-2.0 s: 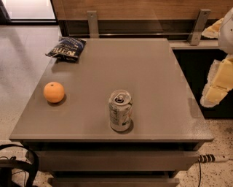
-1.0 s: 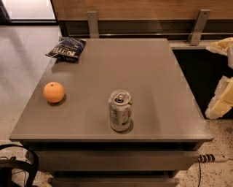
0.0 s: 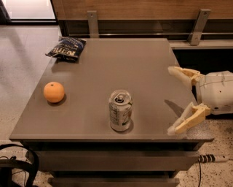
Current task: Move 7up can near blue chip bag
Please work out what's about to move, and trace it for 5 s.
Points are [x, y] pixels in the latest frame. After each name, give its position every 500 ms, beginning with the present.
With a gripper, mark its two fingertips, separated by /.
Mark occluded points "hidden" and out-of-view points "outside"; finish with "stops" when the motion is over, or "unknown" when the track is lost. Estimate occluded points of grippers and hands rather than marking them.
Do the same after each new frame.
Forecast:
robot gripper: [169, 69]/[169, 132] [154, 65]/[154, 128] [153, 66]/[152, 128] [151, 70]/[148, 130] [145, 77]/[141, 134] [139, 84]/[133, 138] [133, 87]/[128, 141] [125, 90]/[122, 137] [121, 97]/[117, 128] [119, 101]/[115, 123] [118, 100]/[114, 122]

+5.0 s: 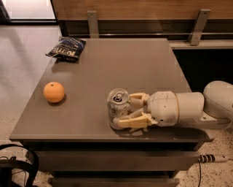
silver 7up can: [119, 109] [133, 92] [144, 73] [141, 57] [131, 45] [118, 37] [104, 34] [96, 35] [90, 40] [88, 43] [89, 44]
robot gripper: [118, 100]/[114, 122] [131, 86]/[127, 103] [142, 69]/[138, 81] [139, 54]/[135, 64] [129, 43]/[126, 51] [116, 37]/[112, 43] [101, 34]/[99, 41] [93, 36]/[91, 42] [88, 39]/[85, 46] [86, 41]/[83, 49] [87, 42]/[84, 49]

